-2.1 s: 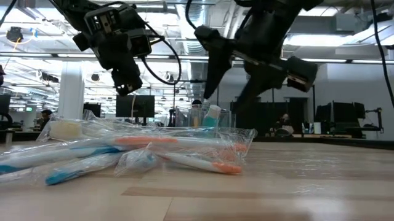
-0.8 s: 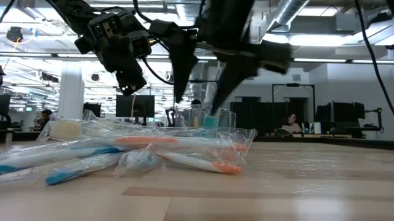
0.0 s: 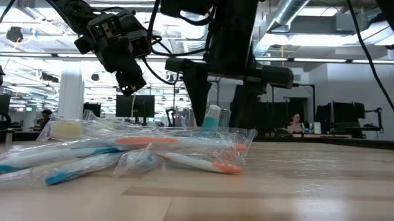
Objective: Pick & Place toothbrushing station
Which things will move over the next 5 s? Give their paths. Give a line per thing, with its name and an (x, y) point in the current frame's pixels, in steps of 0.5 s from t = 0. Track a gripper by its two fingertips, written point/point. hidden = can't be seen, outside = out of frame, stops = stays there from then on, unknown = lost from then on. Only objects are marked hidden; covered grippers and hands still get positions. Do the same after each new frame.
blue mouthwash bottle: hidden hidden hidden hidden hidden hidden hidden (165, 156) (164, 156) (165, 133) (188, 80)
wrapped orange toothbrush: (148, 141) (142, 141) (142, 141) (140, 141) (138, 141) (131, 140) (126, 140) stops
wrapped orange toothbrush: (175, 157) (171, 157) (171, 157) (170, 156) (168, 156) (164, 156) (161, 155) stops
wrapped blue toothbrush: (74, 153) (67, 154) (67, 154) (66, 154) (64, 154) (60, 154) (57, 154) stops
robot's left gripper: (144, 84)/(140, 73) (139, 88)/(135, 77) (141, 90)/(137, 79) (141, 90)/(137, 79) (141, 89)/(137, 79) (141, 90)/(137, 79) (141, 90)/(138, 80) (141, 91)/(138, 81) (141, 91)/(138, 81) (141, 90)/(138, 80) (150, 85)/(147, 74)
robot's right gripper: (202, 125)/(229, 133) (178, 147)/(202, 157) (182, 146)/(205, 156) (190, 147)/(200, 151) (186, 146)/(193, 149) (185, 146)/(189, 148) (179, 142)/(187, 146) (176, 145)/(192, 153) (177, 145)/(184, 149) (179, 136)/(186, 140) (198, 81)/(206, 85)

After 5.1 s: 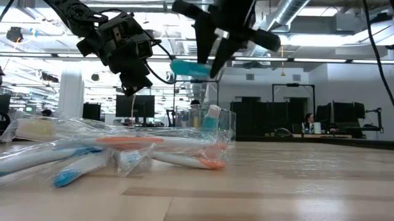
blue mouthwash bottle: (193, 69) (206, 66) (211, 72) (212, 85) (214, 98) (213, 101) (212, 105) (209, 109) (206, 112) stops
robot's left gripper: (151, 84)/(148, 73) (175, 48)/(172, 37) (178, 44)/(176, 33) (178, 45)/(176, 35) (177, 49)/(176, 40) (177, 49)/(175, 40) (177, 49)/(175, 40) (177, 48)/(176, 40) (177, 47)/(175, 40) (167, 65)/(167, 59) (171, 84)/(171, 84)
robot's right gripper: (203, 74)/(210, 78) (213, 63)/(220, 66) (209, 64)/(215, 66) (209, 72)/(215, 73) (212, 88)/(218, 89) (212, 95)/(218, 96) (212, 95)/(217, 96) (206, 90)/(216, 93) (209, 82)/(213, 83) (208, 40)/(212, 41) outside/(226, 0)

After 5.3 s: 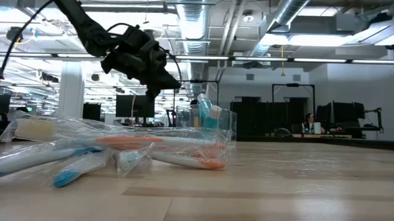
blue mouthwash bottle: (206, 112) (206, 112) (206, 112) (208, 111) (212, 109) (210, 114) (208, 119) stops
robot's left gripper: (180, 87)/(180, 86) (194, 96)/(194, 96) (195, 104)/(195, 104) (204, 101)/(204, 101) (211, 97)/(211, 97) (209, 81)/(209, 81) outside (164, 33)/(163, 27) (161, 99)/(161, 98) (174, 112)/(174, 112) (179, 122)/(179, 122)
robot's right gripper: outside outside outside outside outside outside (216, 22)/(216, 22) (214, 71)/(214, 71) (211, 53)/(211, 53) (222, 71)/(222, 71) (218, 69)/(218, 69)

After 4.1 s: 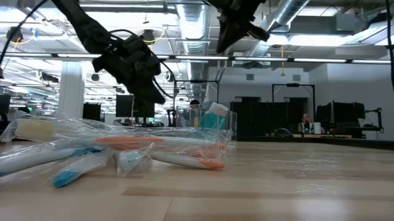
robot's left gripper: (164, 102)/(164, 102) (175, 115)/(175, 115) (181, 121)/(181, 121) (191, 121)/(191, 121) (192, 119)/(192, 119) stops
robot's right gripper: (218, 54)/(218, 54) (221, 71)/(221, 71) (218, 69)/(218, 69) (216, 68)/(216, 68) (211, 79)/(211, 79) (214, 87)/(214, 87) (214, 97)/(214, 97) (220, 100)/(220, 100) (221, 106)/(221, 106) (207, 102)/(207, 102) (200, 95)/(200, 95)

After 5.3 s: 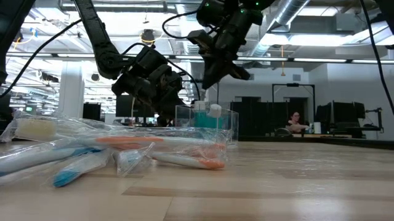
robot's left gripper: (193, 115)/(193, 115) (193, 115)/(193, 115) (193, 115)/(193, 115) (193, 115)/(193, 115) (193, 115)/(193, 115) (193, 115)/(193, 115) (193, 115)/(193, 115) (193, 115)/(193, 114) (193, 114)/(193, 114) (193, 110)/(193, 110) (180, 36)/(180, 36)
robot's right gripper: (204, 88)/(204, 88) (213, 85)/(213, 85) (218, 97)/(218, 97) (213, 97)/(213, 97) (213, 103)/(213, 103) (214, 104)/(214, 104) (212, 104)/(212, 104) (208, 104)/(208, 104) (205, 99)/(205, 99) (199, 80)/(199, 80) (209, 25)/(209, 25)

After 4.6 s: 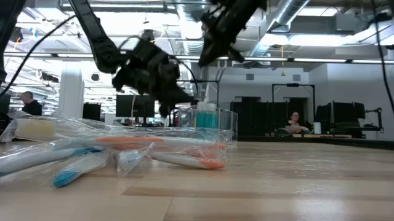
robot's left gripper: (193, 98)/(193, 98) (172, 22)/(172, 22) outside outside outside outside (137, 21)/(133, 11) (131, 37)/(127, 27) stops
robot's right gripper: (199, 67)/(199, 67) (211, 17)/(211, 17) outside outside outside/(163, 6) (116, 1)/(123, 21) (65, 32)/(79, 54) (65, 79)/(79, 95) (66, 78)/(78, 94) (61, 102)/(74, 116) (56, 108)/(69, 122)

